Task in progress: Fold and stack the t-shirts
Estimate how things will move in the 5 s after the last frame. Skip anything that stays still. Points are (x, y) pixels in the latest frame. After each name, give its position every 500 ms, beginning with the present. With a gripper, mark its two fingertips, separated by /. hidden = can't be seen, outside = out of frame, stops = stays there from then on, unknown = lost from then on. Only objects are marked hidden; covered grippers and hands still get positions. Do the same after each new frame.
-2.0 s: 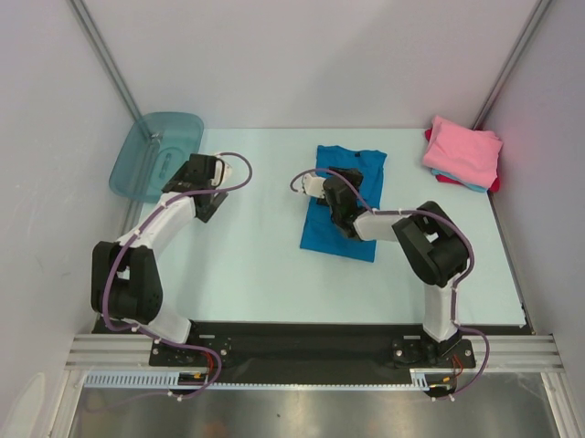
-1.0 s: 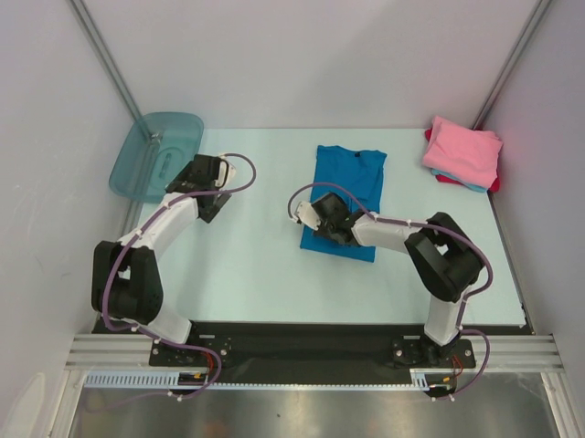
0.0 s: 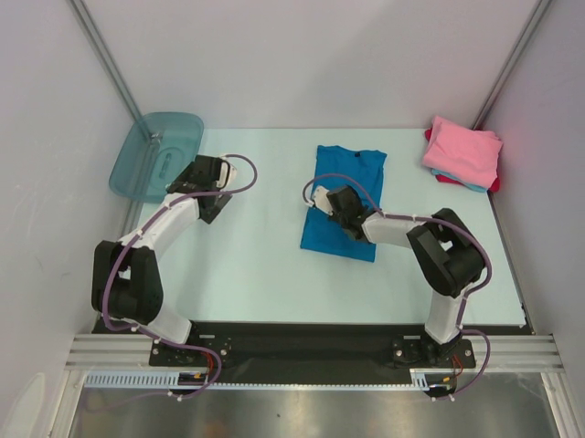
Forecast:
blue t-shirt: (345, 203) (345, 203) (345, 203) (345, 203) (345, 203) (345, 208) (344, 207) (346, 195) (346, 188) (346, 186) (349, 181)
robot's right gripper: (357, 210)/(357, 210) (370, 194)/(371, 194) (337, 249)/(341, 235) (341, 273)/(344, 257) (338, 257)/(341, 242) (345, 244)/(345, 244) (338, 236)/(338, 236) (351, 199)/(351, 199) (353, 175)/(353, 175) (353, 166)/(353, 166) (356, 163)/(359, 149)

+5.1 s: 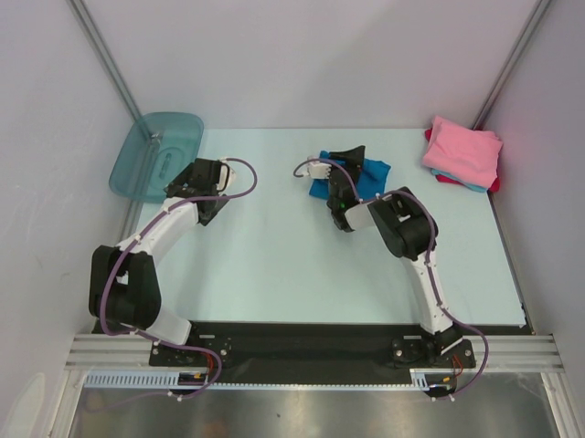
blue t-shirt: (350, 180) (352, 178) (354, 176) (356, 174) (353, 179) (349, 187) (349, 200) (345, 219) (345, 218) (345, 213) (345, 208)
robot's right gripper: (359, 160)/(363, 146) (371, 146)/(382, 131) (372, 159)/(381, 144) (373, 151)/(373, 151) (363, 160)/(363, 160) (343, 188)/(343, 188) (350, 224)/(350, 224) (336, 255)/(336, 255) (338, 245)/(338, 245) (344, 207)/(344, 207) (351, 189)/(351, 189)

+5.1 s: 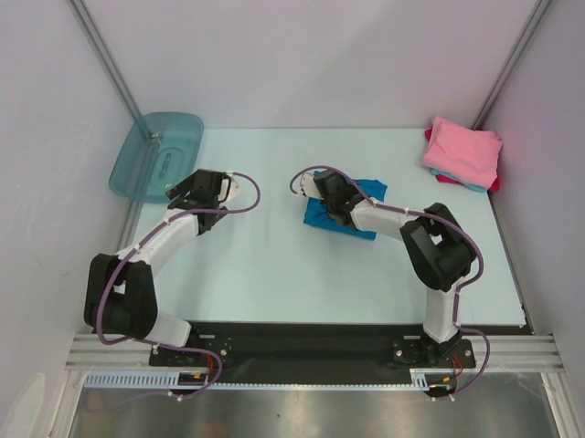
robot's right gripper: (353, 186)/(353, 186) (354, 187)/(354, 187) (353, 193)/(360, 172) (352, 194)/(360, 174) (351, 182)/(358, 161) (356, 164)/(356, 163) (344, 205)/(344, 205) (341, 220)/(341, 220) (330, 200)/(330, 200) (339, 189)/(339, 189) (338, 179)/(338, 179)

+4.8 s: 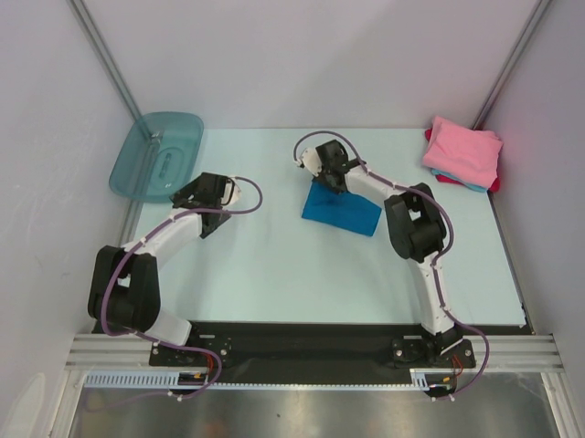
blue t-shirt: (344, 202) (344, 202) (344, 202) (344, 201) (345, 201) (346, 201) (346, 201) (346, 201) (346, 201) (346, 201) (355, 197)
robot's left gripper: (176, 201)/(195, 225) (175, 204)/(194, 227) (175, 203)/(195, 227) (176, 206)/(196, 229) (178, 195)/(199, 217) (229, 174)/(243, 201) (276, 142)/(285, 172) (262, 152)/(275, 179) (261, 146)/(277, 172) (261, 144)/(277, 170) (259, 141)/(275, 167)
robot's right gripper: (338, 185)/(338, 185) (345, 162)/(345, 162) (363, 175)/(363, 175) (366, 181)/(366, 181) (372, 150)/(372, 149) (369, 172)/(369, 172) (364, 166)/(364, 166) (359, 175)/(359, 175) (376, 181)/(376, 181) (383, 186)/(383, 186) (396, 184)/(396, 184)

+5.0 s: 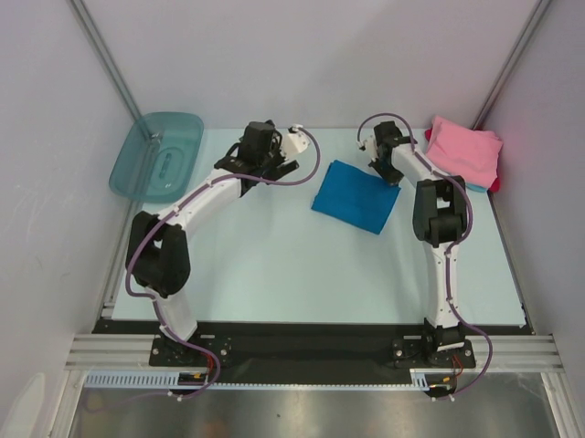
robot's left gripper: (258, 141)/(275, 167) (222, 132)/(245, 154) (152, 143)/(183, 157) (142, 139)/(175, 153) (141, 138)/(174, 152) (142, 136)/(174, 150) (143, 129)/(176, 144) (151, 132)/(183, 146) (157, 128)/(189, 143) stops
robot's right gripper: (396, 183)/(396, 183) (374, 173)/(379, 162) (369, 202)/(373, 190) (365, 215)/(369, 203) (347, 194)/(353, 181) (337, 215)/(341, 201) (337, 210)/(341, 196) (361, 212)/(368, 194) (340, 244)/(346, 225) (346, 240)/(352, 222) (349, 223)/(355, 205)

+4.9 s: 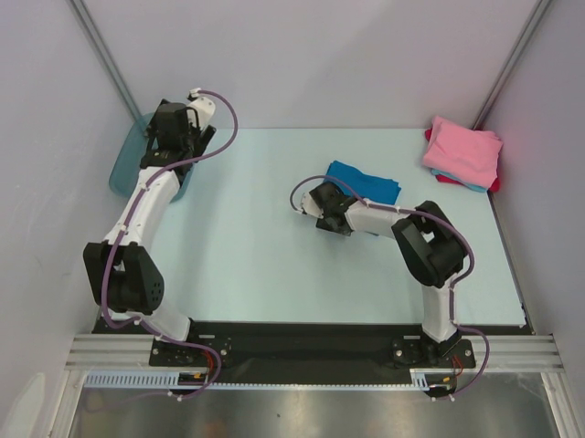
blue t-shirt: (356, 197) (359, 190) (366, 178) (392, 143) (434, 116) (463, 101) (488, 91) (510, 90) (467, 130) (434, 146) (452, 125)
robot's left gripper: (159, 127)/(190, 143) (158, 123)/(189, 140) (160, 119)/(190, 137) (165, 114)/(196, 131) (170, 114)/(199, 131) (174, 113)/(203, 131) (176, 114)/(204, 133) (177, 114)/(204, 133) (179, 112)/(207, 132) (180, 112)/(207, 132) (184, 112)/(211, 132)
robot's right gripper: (349, 224)/(354, 206) (352, 212)/(353, 211) (366, 185)/(366, 185) (401, 121)/(401, 121) (447, 90)/(447, 90) (471, 72)/(471, 72) (494, 60)/(494, 60) (536, 60)/(536, 60) (471, 100)/(471, 100) (459, 122)/(459, 122) (487, 85)/(487, 85)

